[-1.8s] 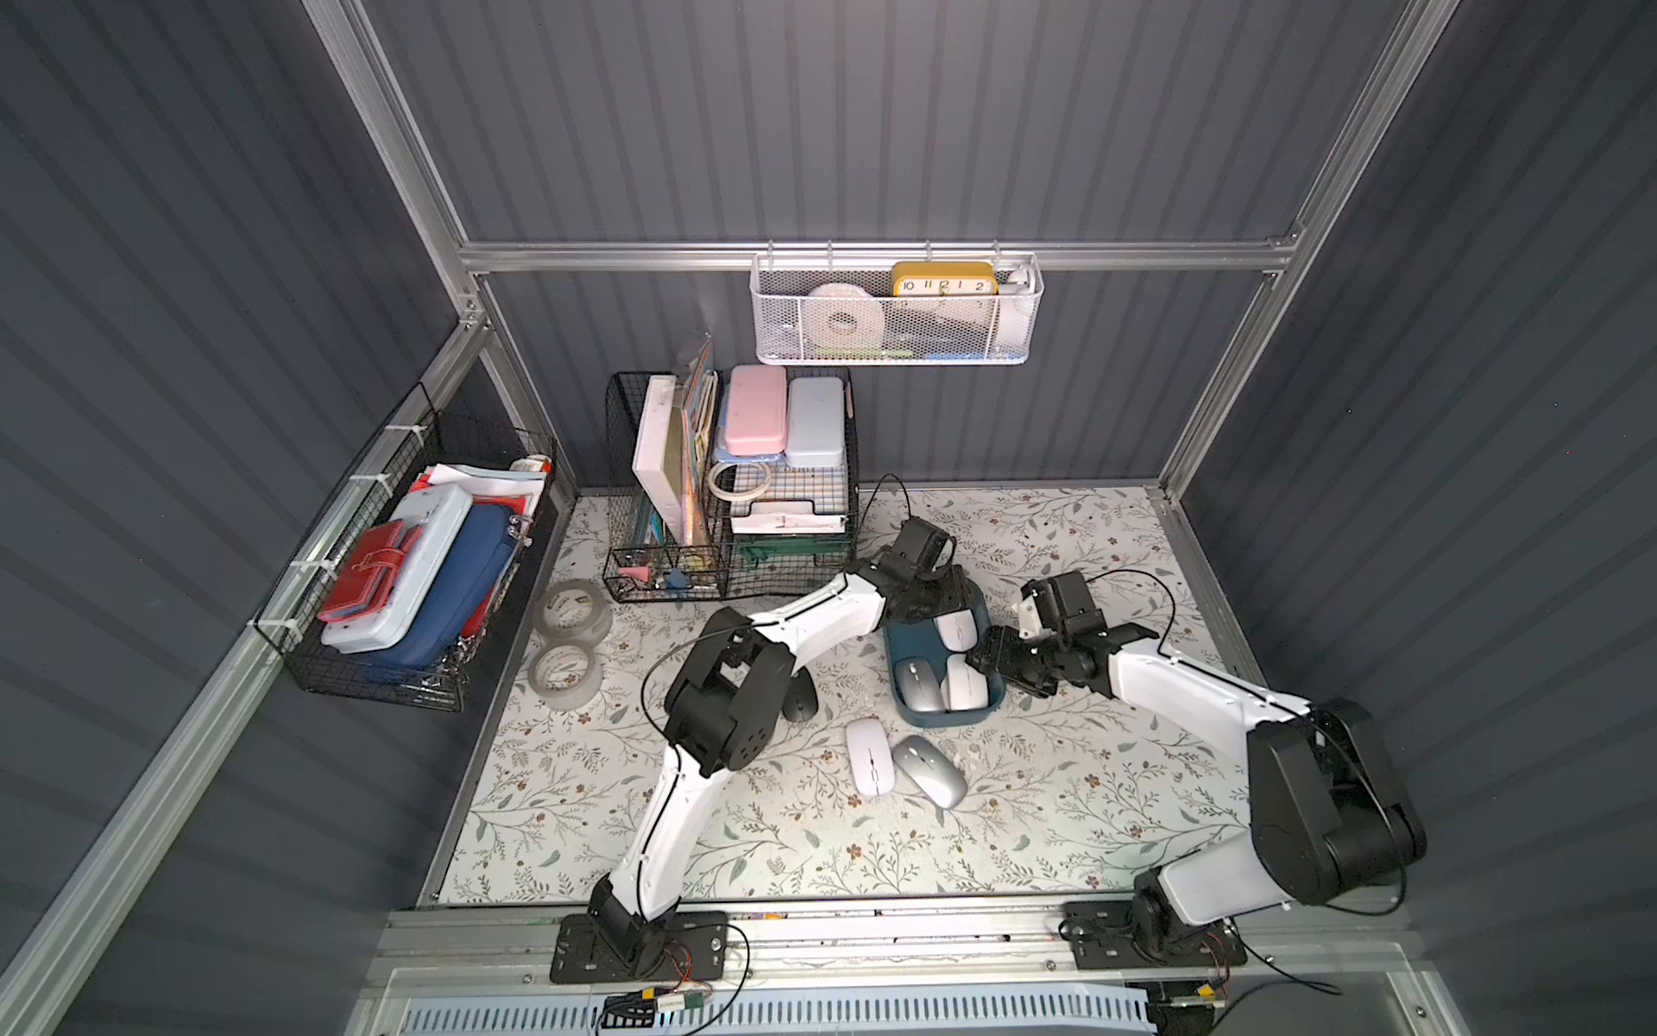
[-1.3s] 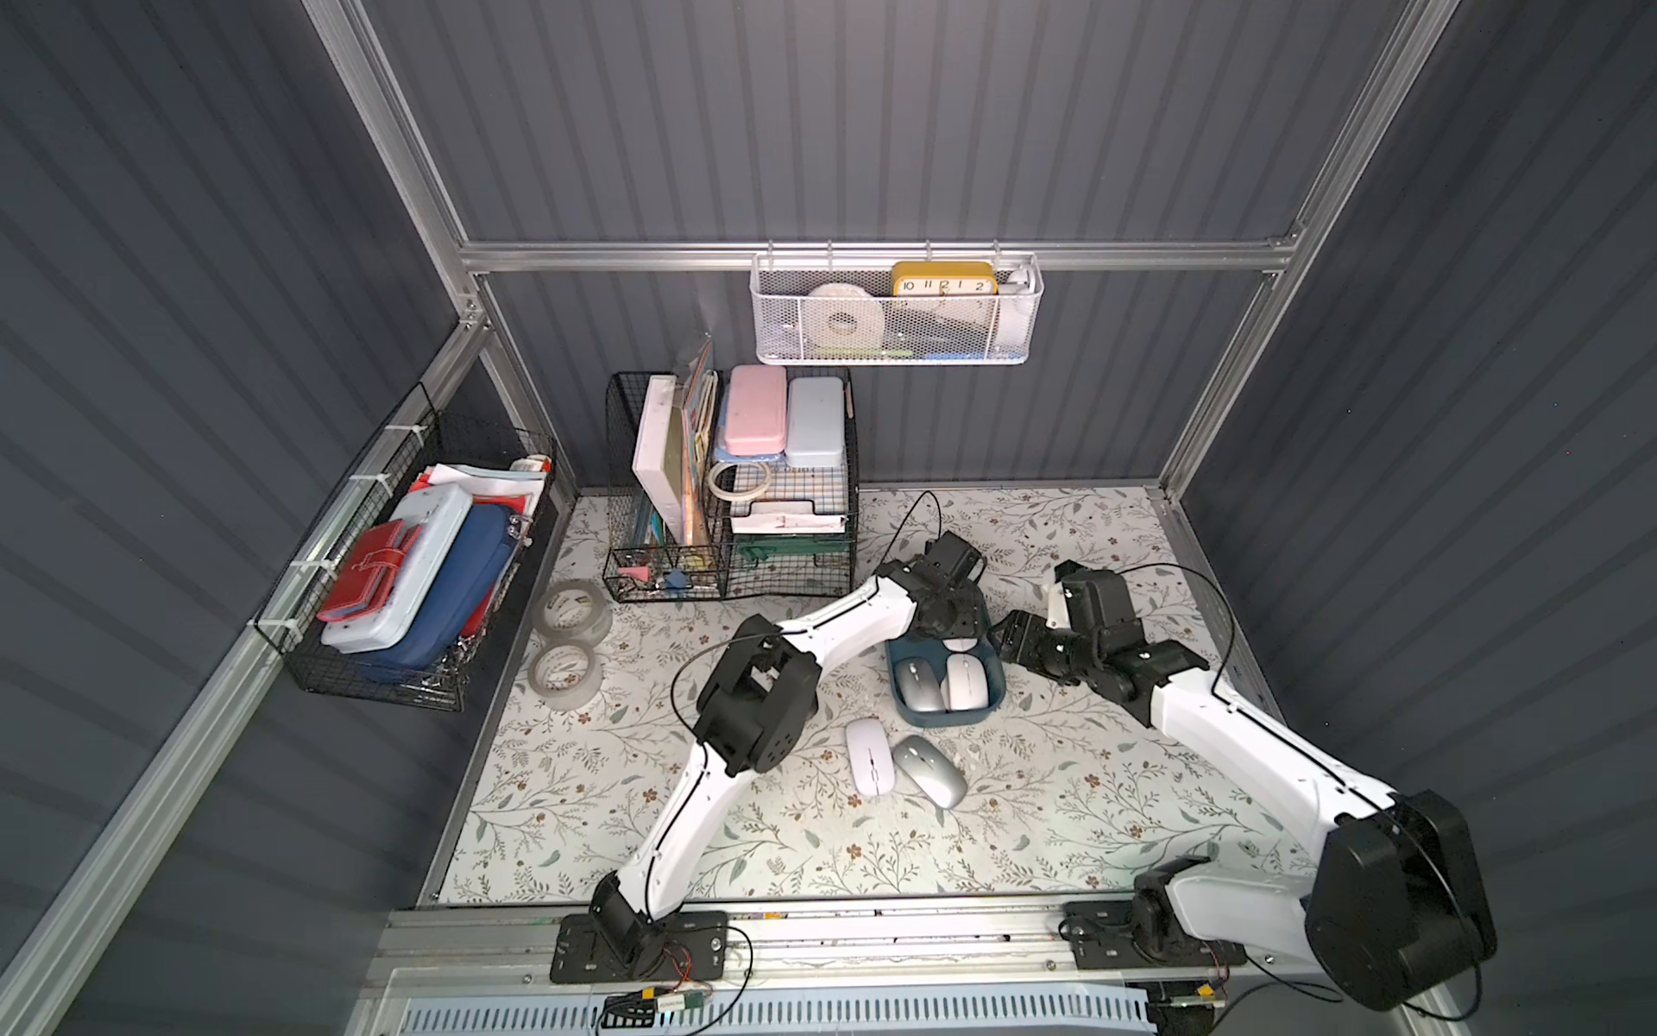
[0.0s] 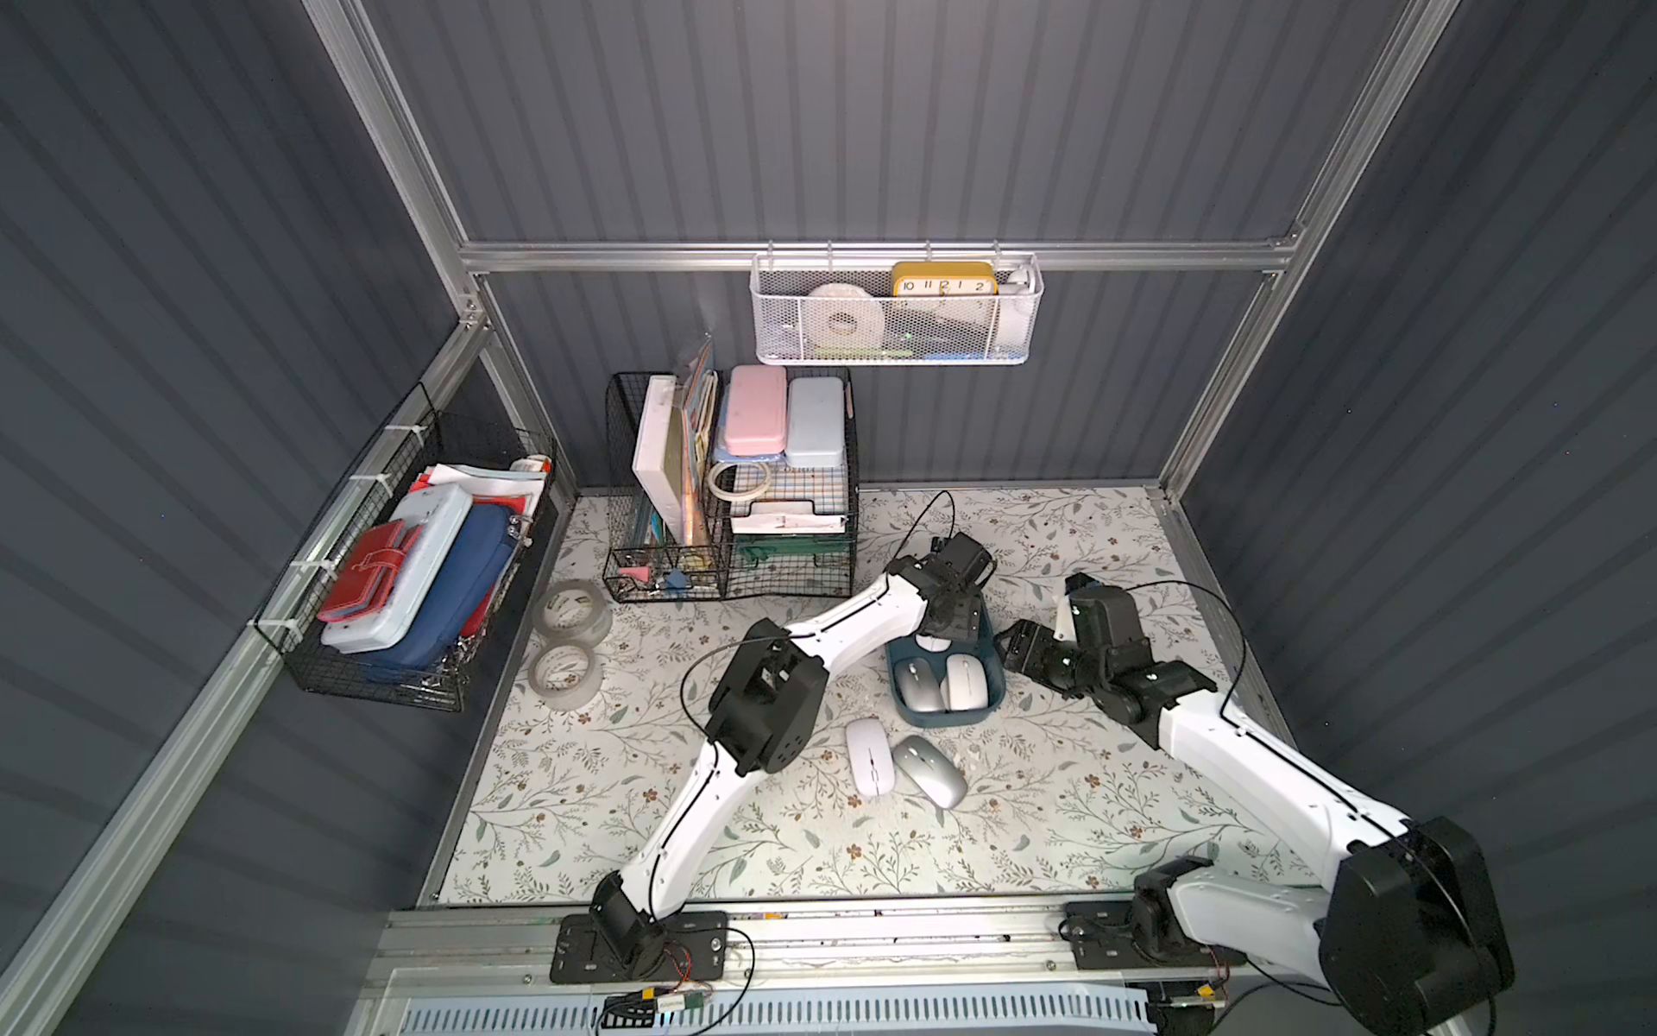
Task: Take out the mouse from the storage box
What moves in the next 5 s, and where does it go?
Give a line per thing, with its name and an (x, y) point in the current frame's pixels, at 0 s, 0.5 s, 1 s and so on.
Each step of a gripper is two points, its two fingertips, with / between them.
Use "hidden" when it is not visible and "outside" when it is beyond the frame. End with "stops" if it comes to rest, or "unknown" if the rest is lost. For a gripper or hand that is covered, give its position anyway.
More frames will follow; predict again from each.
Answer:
white mouse: (937, 627) (935, 627) (897, 654) (859, 681) (811, 751) (795, 784) stops
robot's left gripper: (916, 620)/(965, 626) (917, 623)/(953, 629) (901, 610)/(938, 616) (844, 652)/(886, 652) (771, 768)/(813, 764) (779, 783)/(819, 778) (767, 757)/(823, 749) (760, 732)/(819, 720) stops
robot's right gripper: (994, 641)/(1028, 658) (994, 645)/(1029, 662) (997, 645)/(1032, 662) (984, 656)/(1022, 668) (975, 651)/(1016, 662) (963, 654)/(1006, 662) (923, 652)/(968, 653) (896, 687)/(941, 683) (892, 694)/(934, 687) (902, 692)/(938, 685) (906, 680)/(922, 679)

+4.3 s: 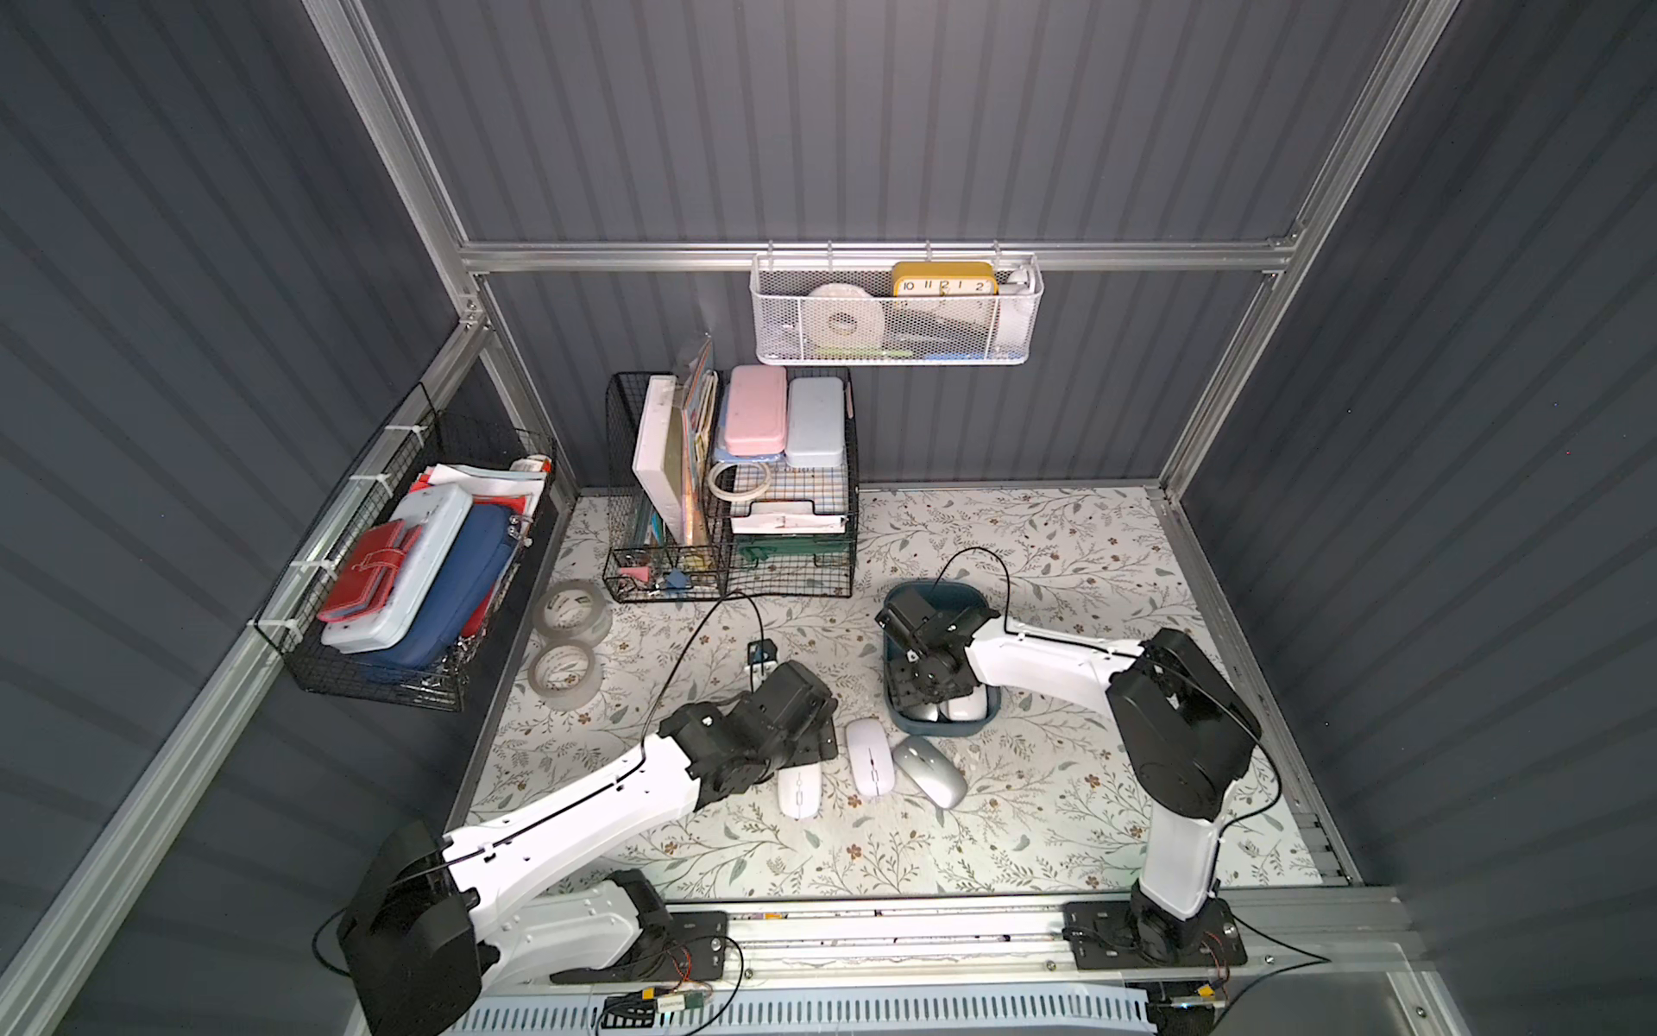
grey mouse: (922, 694) (929, 692) (947, 672) (996, 626) (1037, 619) (1024, 628) stops
robot's left gripper: (763, 734)/(823, 723) (765, 735)/(825, 725) (764, 737)/(826, 726) (760, 730)/(824, 720) (759, 730)/(824, 719) (760, 730)/(825, 720) (763, 725)/(828, 715) (786, 696)/(853, 687) (899, 649)/(955, 649) (924, 663)/(970, 668) (931, 676)/(978, 684)
robot's right gripper: (899, 692)/(938, 684) (906, 685)/(925, 683) (915, 674)/(930, 673) (995, 596)/(1010, 600) (1034, 604)/(1046, 611) (1013, 611)/(1024, 618) (1010, 618)/(1027, 629) (1026, 611)/(1055, 629) (1033, 635)/(1069, 651) (1048, 653)/(1084, 670) (1039, 656)/(1076, 673)

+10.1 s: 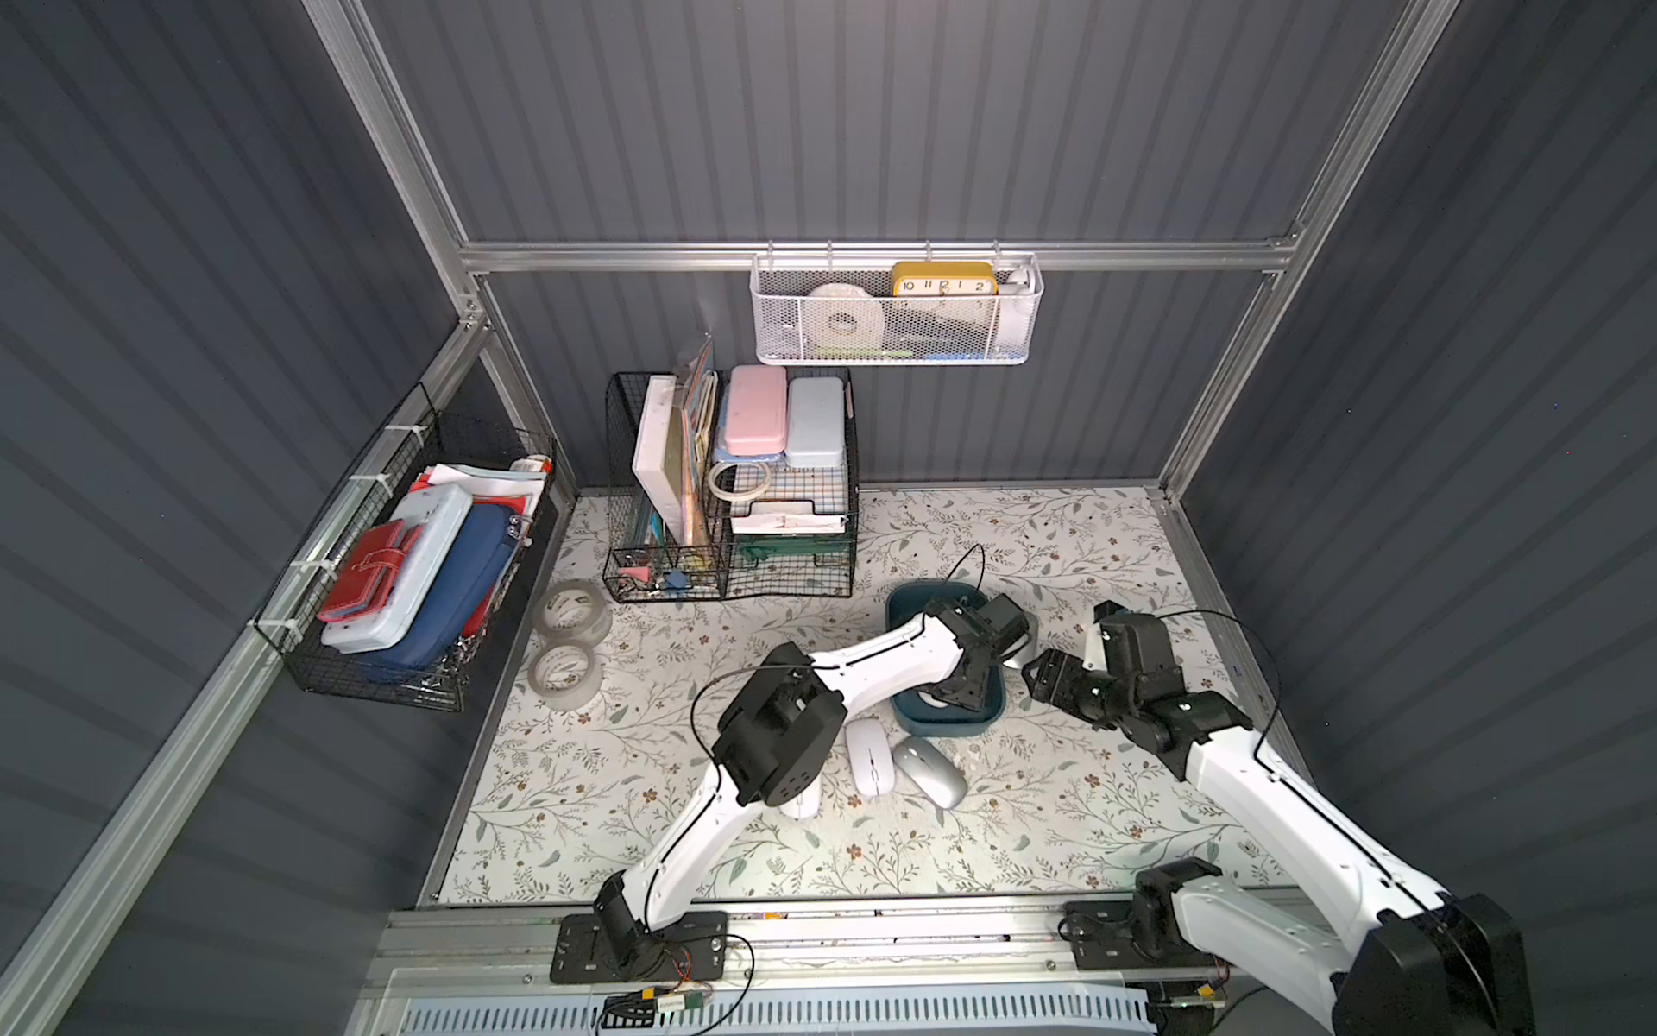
white mouse: (940, 684) (935, 679) (940, 679) (935, 663) (887, 657) (840, 656) (845, 662) stops
robot's left gripper: (916, 682)/(961, 694) (918, 662)/(966, 675) (927, 662)/(967, 674) (924, 644)/(961, 654) (904, 612)/(944, 621) (819, 636)/(858, 636) (825, 657)/(861, 655) (828, 653)/(873, 650) (803, 609)/(867, 603) (728, 593)/(799, 587) (652, 598)/(718, 587)
robot's right gripper: (1024, 672)/(1060, 688) (1022, 673)/(1059, 690) (1022, 674)/(1058, 691) (1021, 675)/(1058, 691) (1020, 675)/(1057, 692) (1018, 676)/(1056, 692) (1024, 679)/(1061, 695) (1026, 672)/(1064, 688) (1040, 649)/(1081, 664) (1071, 594)/(1136, 616) (1102, 590)/(1175, 608)

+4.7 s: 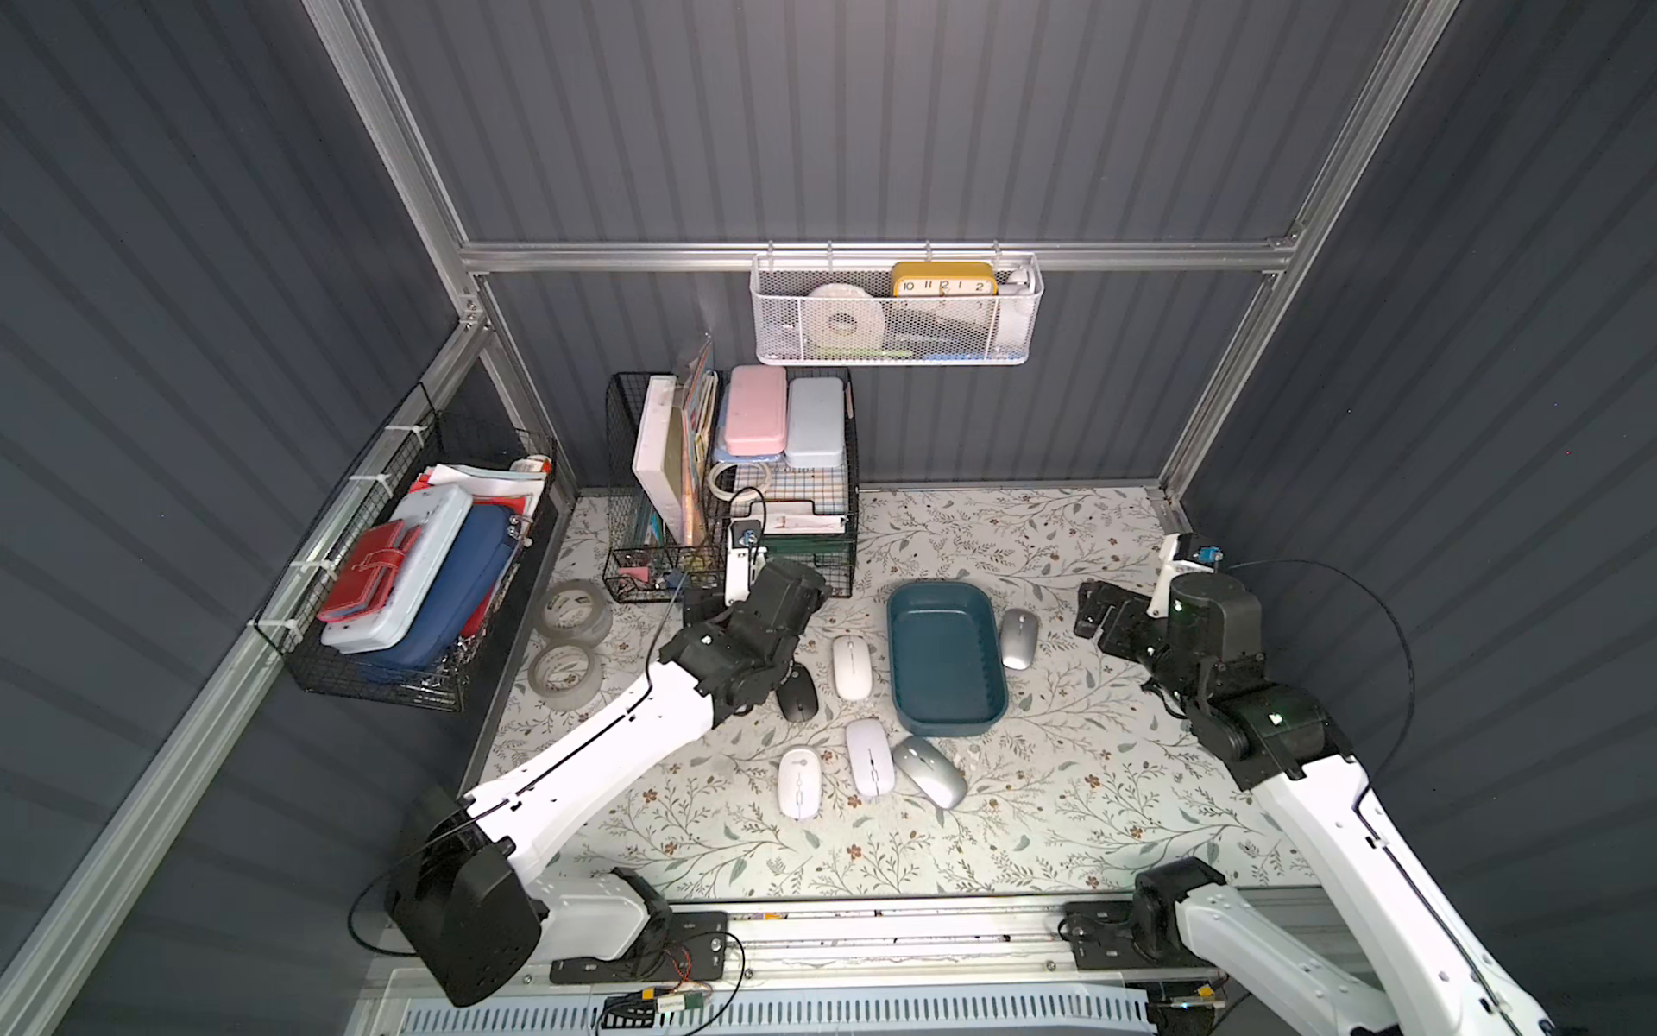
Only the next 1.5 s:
robot's left gripper: (699, 588)/(770, 582) (638, 624)/(703, 615) (641, 642)/(703, 638) (642, 619)/(702, 613)
robot's right gripper: (1082, 588)/(1150, 609) (1105, 591)/(1180, 607) (1095, 598)/(1169, 613) (1089, 624)/(1158, 638)

